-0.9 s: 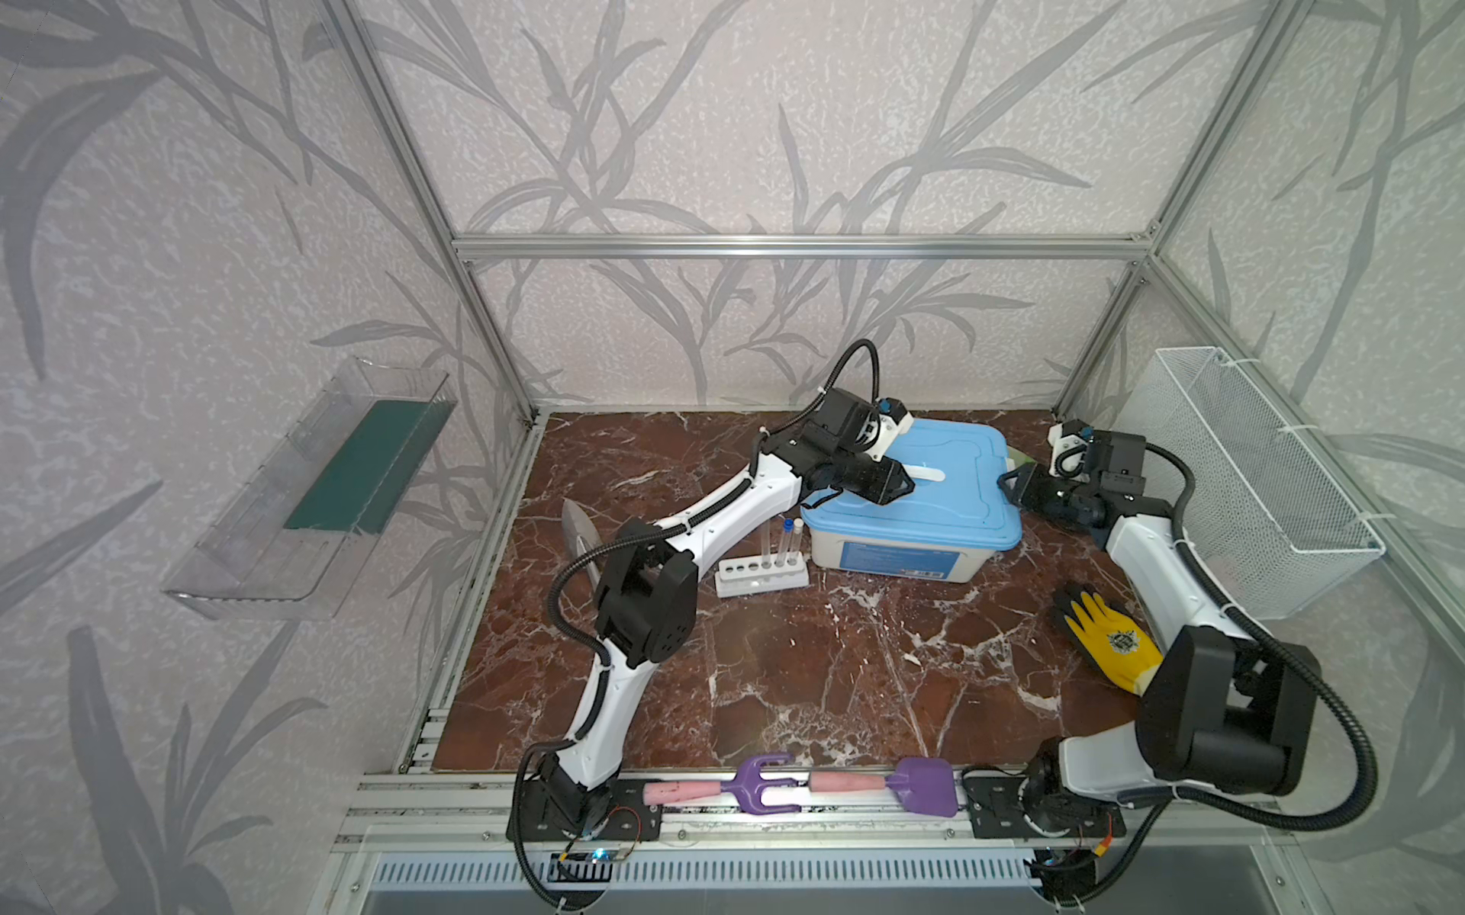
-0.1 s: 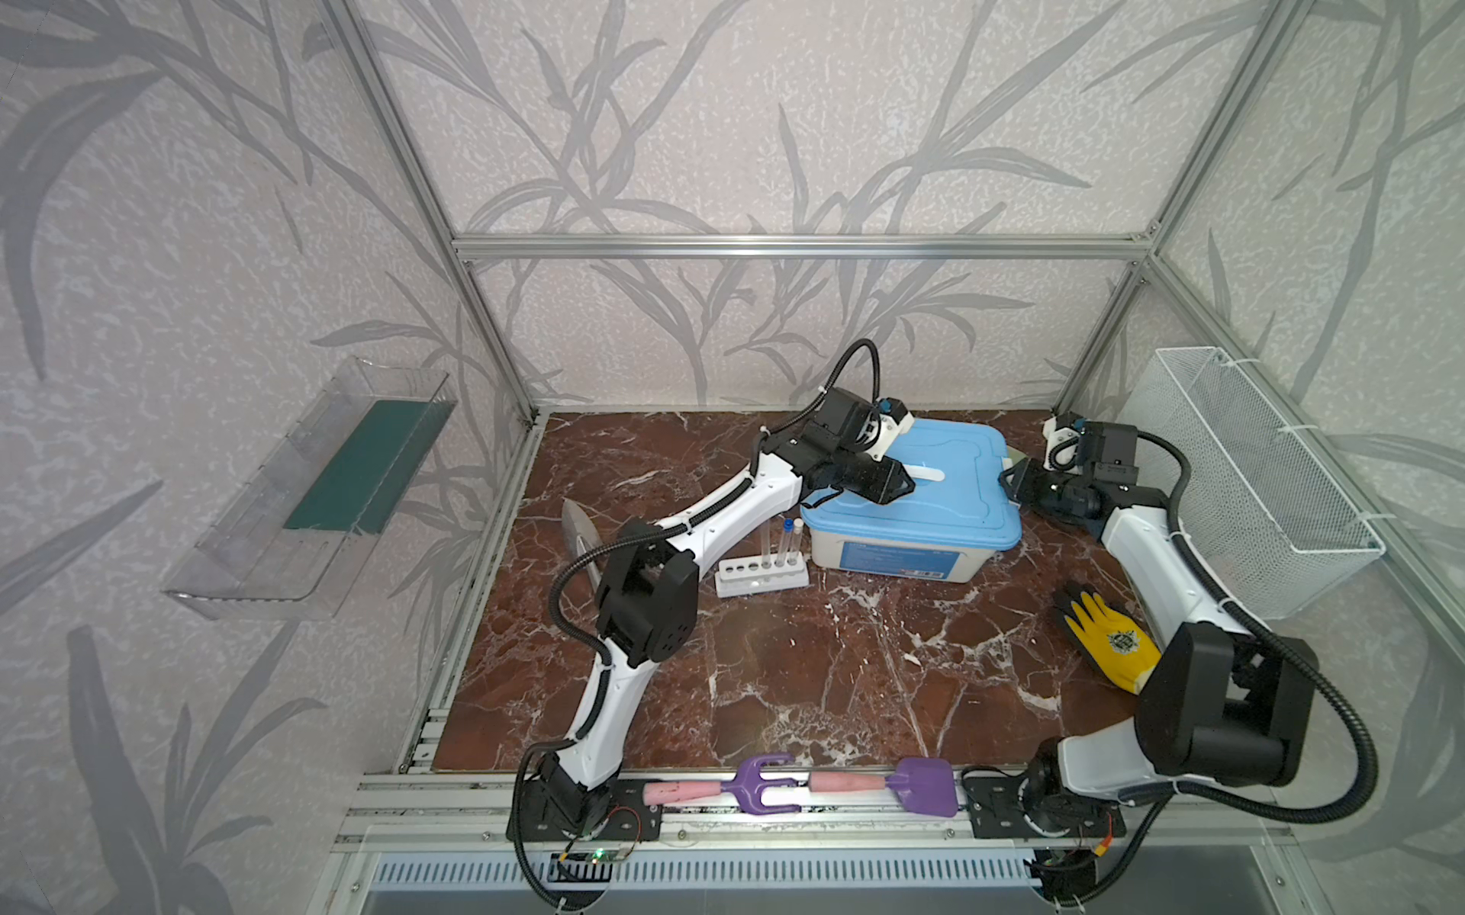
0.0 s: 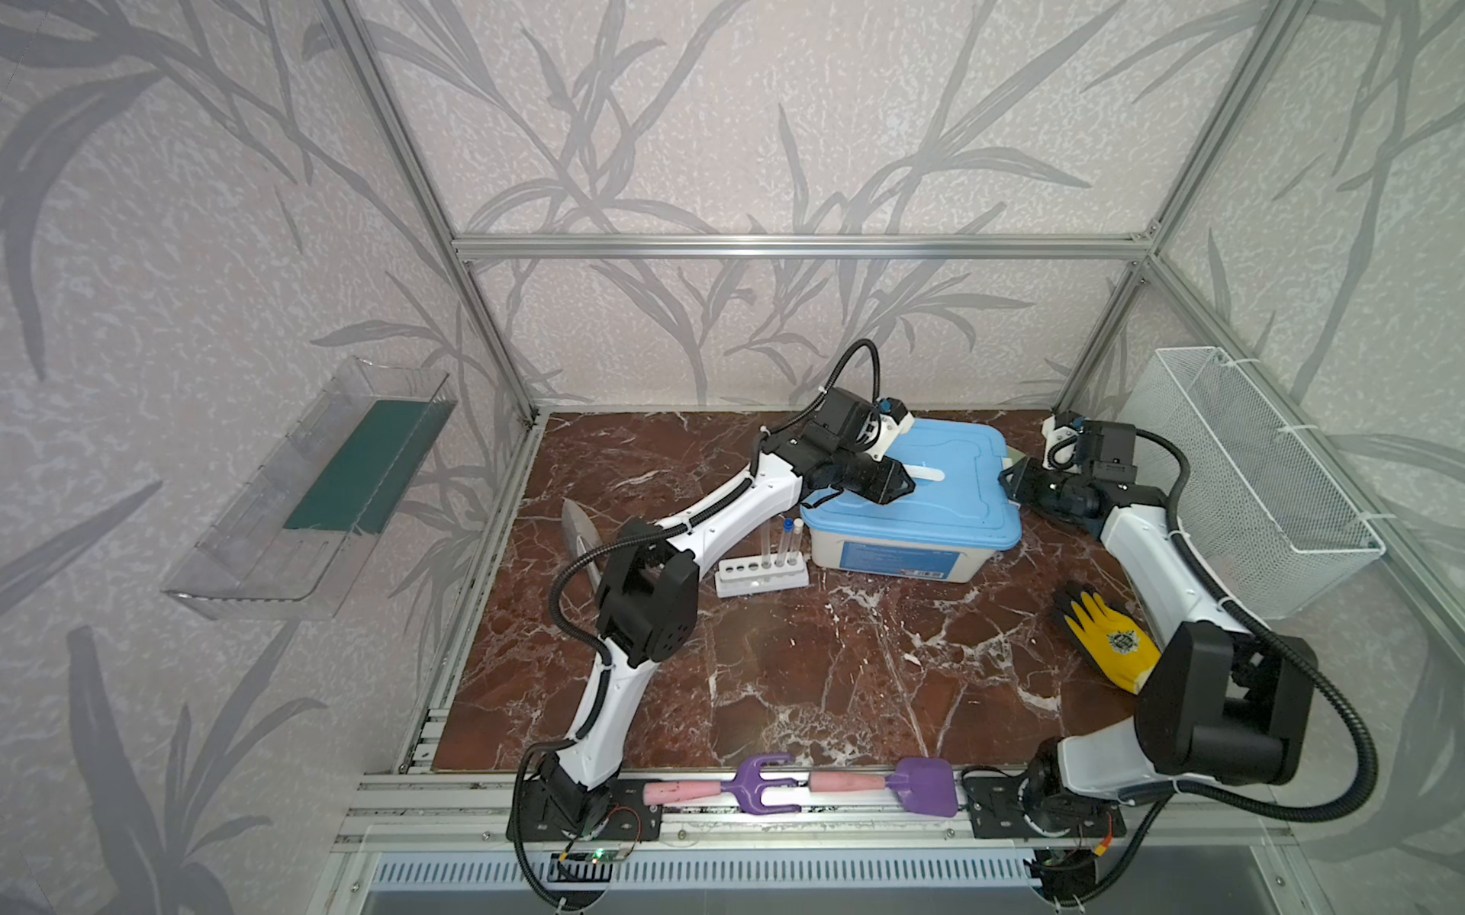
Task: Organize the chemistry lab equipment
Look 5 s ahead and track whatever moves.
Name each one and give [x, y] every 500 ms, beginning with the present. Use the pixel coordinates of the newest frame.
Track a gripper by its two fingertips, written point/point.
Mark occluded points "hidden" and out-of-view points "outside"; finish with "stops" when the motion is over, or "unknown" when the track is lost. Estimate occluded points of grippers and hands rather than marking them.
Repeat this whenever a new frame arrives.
robot's left gripper: [904, 485]/[915, 490] [902, 483]/[915, 488] [885, 449]/[913, 464] [765, 398]/[817, 418] [602, 486]/[666, 482] [550, 552]/[611, 532] [558, 554]/[616, 539] [558, 544]/[614, 529] stops
robot's right gripper: [996, 477]/[1010, 482] [995, 475]/[1010, 480] [987, 455]/[1012, 461] [1004, 459]/[1056, 467] [1033, 518]/[1099, 536] [1027, 550]/[1090, 570] [986, 553]/[1046, 562] [983, 546]/[1043, 552] [1005, 544]/[1067, 559] [931, 572]/[985, 575] [886, 546]/[936, 549]

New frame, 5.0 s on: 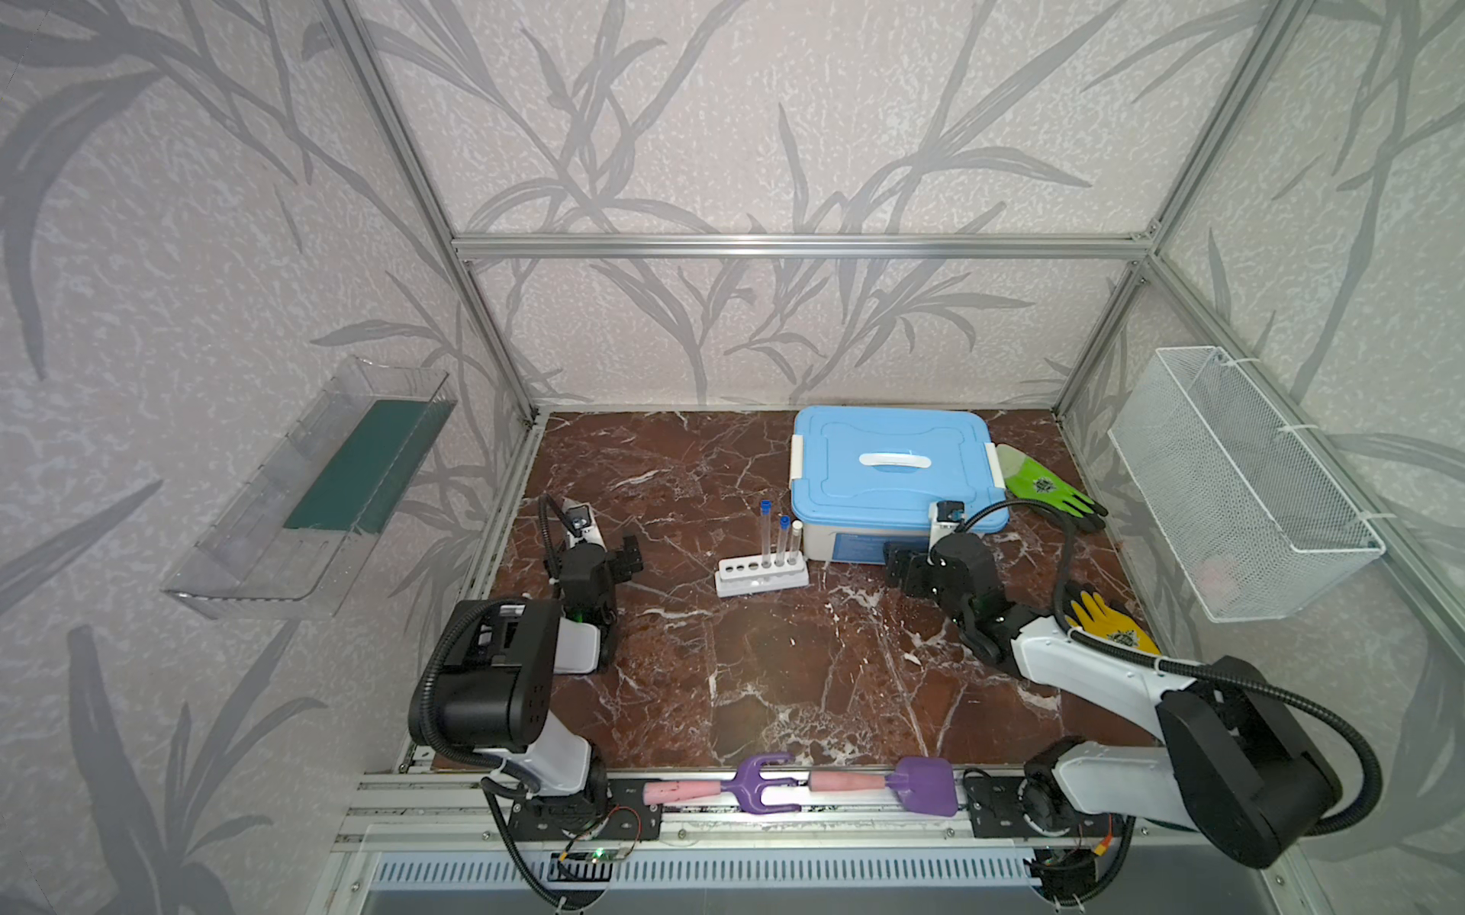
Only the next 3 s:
storage box with blue lid: [897, 485] [884, 466] stops
robot's right gripper: [886, 546]/[936, 548] [861, 518]/[909, 522] [893, 504]/[948, 501] [964, 562]/[1025, 564] [965, 541]/[1024, 544] [948, 540]/[1005, 538] [946, 535]/[1002, 532]

